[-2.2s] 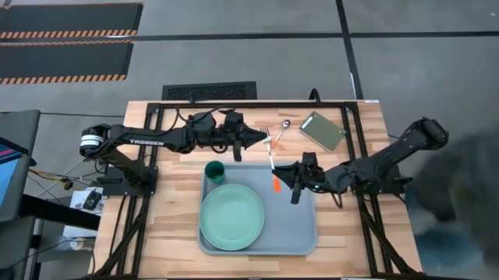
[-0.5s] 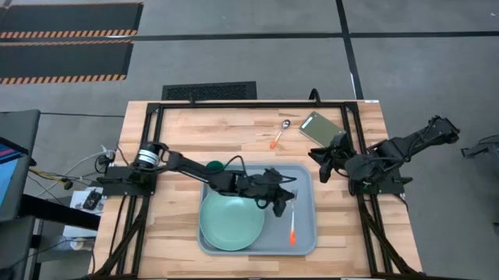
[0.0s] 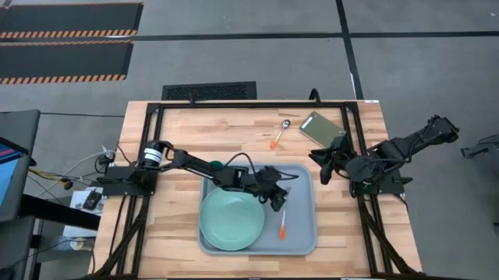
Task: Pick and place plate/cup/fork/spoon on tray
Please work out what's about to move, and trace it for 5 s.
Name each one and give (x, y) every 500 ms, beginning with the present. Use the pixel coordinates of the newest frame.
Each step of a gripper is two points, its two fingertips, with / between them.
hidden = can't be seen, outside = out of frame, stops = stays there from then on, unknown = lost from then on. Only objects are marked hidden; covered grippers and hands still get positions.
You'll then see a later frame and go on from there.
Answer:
robot's left gripper: (287, 193)/(287, 193) (285, 190)/(285, 190) (287, 191)/(287, 191) (285, 192)/(285, 192) (284, 193)/(284, 193) (282, 192)/(284, 194) (282, 189)/(285, 191) (284, 182)/(286, 184) (285, 176)/(287, 179) (290, 157)/(292, 160) (290, 156)/(294, 164)

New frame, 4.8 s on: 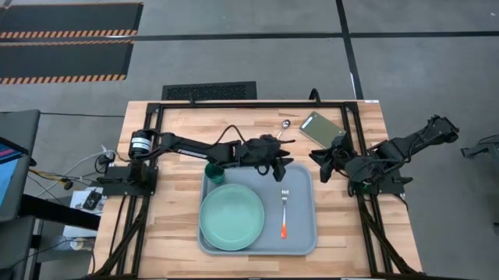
robot's left gripper: (290, 154)/(293, 159) (286, 149)/(289, 158) (270, 144)/(274, 154) (260, 142)/(264, 152) (253, 137)/(257, 148) (237, 136)/(240, 148) (233, 136)/(237, 148) (240, 132)/(243, 144) (244, 132)/(246, 145) (250, 118)/(253, 130) (258, 106)/(261, 115)
robot's right gripper: (309, 155)/(312, 152) (309, 151)/(312, 148) (308, 144)/(312, 142) (299, 142)/(304, 141) (297, 142)/(302, 141) (290, 145)/(295, 144) (282, 143)/(286, 141) (281, 132)/(284, 130) (290, 128)/(292, 126) stops

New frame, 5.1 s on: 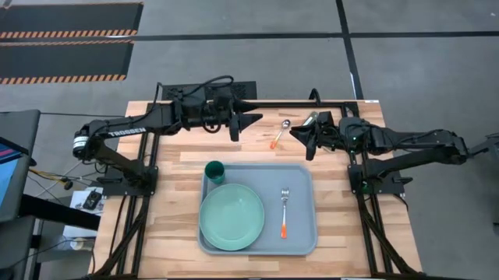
spoon with orange handle: (280, 134) (280, 134) (280, 134) (280, 134) (280, 134) (280, 134) hidden hidden (280, 134) (280, 134) (268, 131)
robot's left gripper: (259, 106)/(262, 115) (260, 107)/(263, 117) (261, 111)/(264, 120) (259, 109)/(263, 118) (258, 112)/(262, 122) (254, 112)/(259, 123) (250, 114)/(256, 124) (247, 111)/(254, 120) (245, 105)/(252, 113) stops
robot's right gripper: (290, 131)/(292, 128) (289, 131)/(292, 128) (284, 135)/(288, 132) (281, 136)/(285, 133) (276, 135)/(280, 132) (275, 133)/(281, 130) (272, 140)/(279, 138) (280, 133)/(287, 130) (293, 128)/(300, 127) (285, 122)/(290, 121) (282, 128)/(287, 127)

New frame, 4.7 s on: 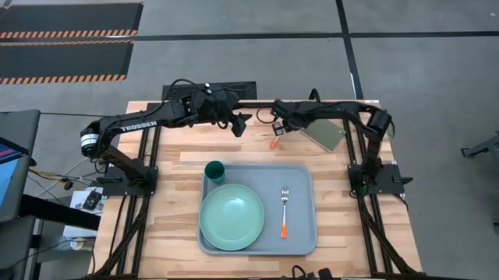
spoon with orange handle: (280, 134) (260, 129) (252, 128) (250, 128) (250, 128) (250, 128) (250, 128) hidden hidden (254, 129) (258, 131)
robot's left gripper: (244, 106)/(251, 115) (243, 106)/(249, 115) (233, 103)/(240, 111) (233, 105)/(240, 114) (235, 107)/(242, 116) (237, 110)/(243, 119) (236, 110)/(243, 120) (236, 112)/(243, 121) (236, 112)/(243, 121) (240, 115)/(245, 125) (233, 116)/(238, 129)
robot's right gripper: (288, 126)/(293, 125) (257, 133)/(261, 131) (262, 130)/(265, 127) (265, 124)/(269, 122) (255, 127)/(259, 125) (252, 132)/(258, 128) (250, 132)/(258, 127) (249, 141)/(257, 136) (255, 141)/(255, 141) (256, 141)/(256, 141) (265, 140)/(265, 140)

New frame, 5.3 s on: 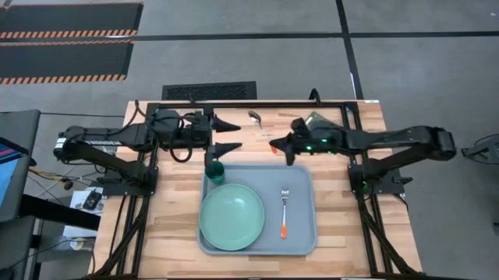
spoon with orange handle: (263, 132) (261, 138) (260, 143) (259, 144) (259, 144) (259, 145) (274, 167) (293, 195) (300, 207) stops
robot's left gripper: (241, 128)/(242, 143) (243, 115)/(245, 126) (251, 120)/(251, 131) (251, 123)/(252, 130) (251, 124)/(251, 125) (251, 124)/(251, 124) (285, 147)/(285, 148) (305, 180)/(305, 180) (303, 189)/(303, 189) stops
robot's right gripper: (269, 142)/(269, 142) (274, 152)/(274, 151) (267, 154)/(267, 154) (266, 155)/(266, 155) (266, 155)/(266, 155) (285, 149)/(286, 146) (308, 135)/(309, 132) stops

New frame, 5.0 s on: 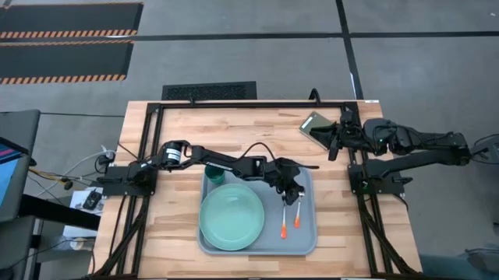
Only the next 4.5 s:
robot's left gripper: (302, 190)/(302, 190) (302, 190)/(302, 190) (302, 191)/(302, 191) (301, 190)/(301, 190) (300, 190)/(300, 190) (299, 192)/(300, 192) (299, 192)/(299, 192) (296, 189)/(298, 193) (296, 184)/(299, 188) (299, 160)/(301, 166)
robot's right gripper: (310, 132)/(312, 129) (310, 133)/(312, 129) (310, 133)/(312, 130) (310, 133)/(312, 130) (310, 133)/(312, 130) (310, 134)/(312, 131) (310, 134)/(312, 131) (310, 134)/(312, 131) (310, 134)/(312, 131) (319, 127)/(320, 123)

